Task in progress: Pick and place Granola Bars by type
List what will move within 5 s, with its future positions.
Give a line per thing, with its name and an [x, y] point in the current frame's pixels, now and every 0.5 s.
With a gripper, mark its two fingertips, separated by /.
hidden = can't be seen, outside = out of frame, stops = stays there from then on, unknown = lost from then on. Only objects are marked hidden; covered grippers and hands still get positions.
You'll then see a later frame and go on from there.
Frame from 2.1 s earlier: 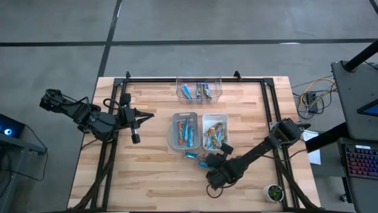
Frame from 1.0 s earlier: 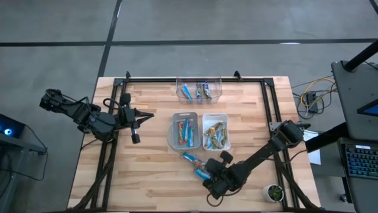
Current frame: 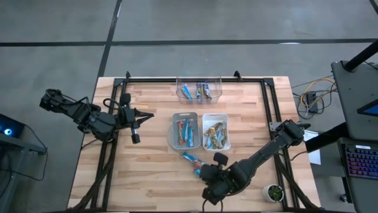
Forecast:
robot's right gripper: [205, 176]/[206, 173] [206, 174]/[210, 165] [202, 171]/[206, 162] [203, 173]/[207, 163] [204, 172]/[208, 163] [202, 176]/[205, 167] [208, 183]/[213, 174] [209, 177]/[214, 169] [207, 174]/[213, 166] [203, 171]/[207, 163] [203, 172]/[208, 164]

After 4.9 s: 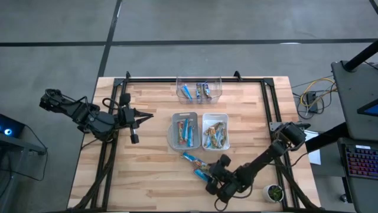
granola bar with printed wrapper: [204, 167] [204, 167] [203, 166] [202, 168] [203, 167] [204, 152] [198, 132] [191, 122] [187, 123] [183, 127] [180, 132]
robot's right gripper: [203, 173]/[207, 165] [204, 172]/[208, 164] [205, 170]/[207, 164] [204, 169]/[206, 167] [202, 172]/[202, 169] [204, 157]/[205, 155] [195, 133]/[197, 131] [189, 125]/[191, 124] [185, 123]/[187, 123] [185, 124]/[187, 125] [177, 131]/[183, 133]

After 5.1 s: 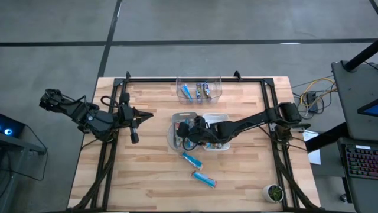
robot's left gripper: [153, 114]/[153, 114] [153, 114]/[153, 114] [160, 125]/[160, 125] [180, 140]/[180, 147] [189, 153]/[185, 162] [193, 153]/[189, 160] [195, 158]/[190, 164] [199, 159]/[194, 165] [202, 161]/[196, 166] stops
robot's right gripper: [177, 131]/[183, 133] [177, 132]/[183, 129] [199, 131]/[202, 125] [210, 126]/[213, 121] [220, 126]/[222, 120] [238, 115]/[239, 113] [241, 112]/[243, 107] stops

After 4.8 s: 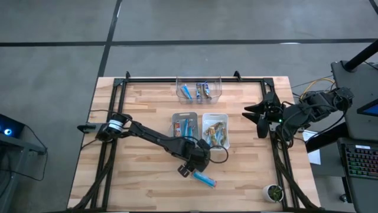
blue granola bar: hidden hidden hidden hidden hidden hidden hidden hidden hidden [219, 134] [221, 126]
robot's left gripper: [202, 160]/[197, 166] [202, 161]/[198, 167] [201, 163]/[197, 168] [202, 163]/[197, 168] [201, 163]/[198, 167] [200, 163]/[197, 167] [201, 164]/[199, 167] [202, 164]/[199, 167] [213, 163]/[211, 166] [228, 141]/[227, 145] [228, 126]/[228, 130]
robot's right gripper: [242, 114]/[244, 109] [242, 113]/[244, 109] [242, 113]/[244, 109] [242, 113]/[244, 109] [242, 113]/[244, 109] [242, 113]/[244, 109] [243, 112]/[244, 108] [243, 112]/[244, 108] [243, 111]/[245, 107] [247, 108]/[248, 104] [256, 107]/[256, 107]

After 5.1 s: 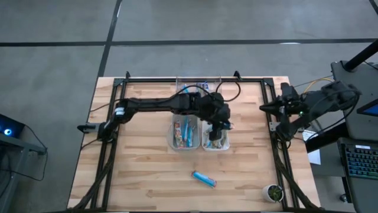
blue granola bar: [221, 124] [228, 117] [220, 130] stops
robot's left gripper: [229, 124]/[229, 128] [235, 116]/[236, 119] [228, 122]/[230, 124] [222, 122]/[225, 123] [229, 122]/[231, 123] [239, 119]/[241, 122] [229, 126]/[230, 134] [201, 117]/[202, 118] [176, 120]/[176, 120] [155, 120]/[155, 120] [151, 119]/[151, 119]
robot's right gripper: [258, 108]/[258, 108] [276, 97]/[275, 97] [280, 95]/[280, 95] [279, 96]/[279, 96] [279, 96]/[279, 96] [279, 96]/[279, 96] [276, 98]/[276, 98] [252, 115]/[252, 115] [230, 143]/[230, 143] [220, 175]/[221, 172] [210, 183]/[213, 172]

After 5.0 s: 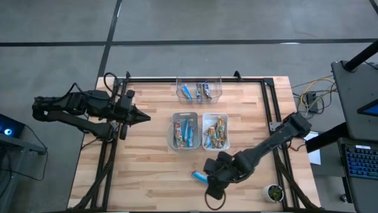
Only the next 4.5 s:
blue granola bar: [204, 179] [204, 179] [204, 179] [203, 179] [203, 179] [198, 175] [193, 171] hidden hidden hidden
robot's right gripper: [210, 183]/[213, 172] [206, 186]/[209, 175] [203, 186]/[206, 175] [204, 185]/[207, 175] [206, 183]/[208, 176] [206, 181]/[207, 178] [196, 179]/[196, 177] [187, 164]/[187, 163] [178, 146]/[179, 144] [181, 132]/[183, 132]

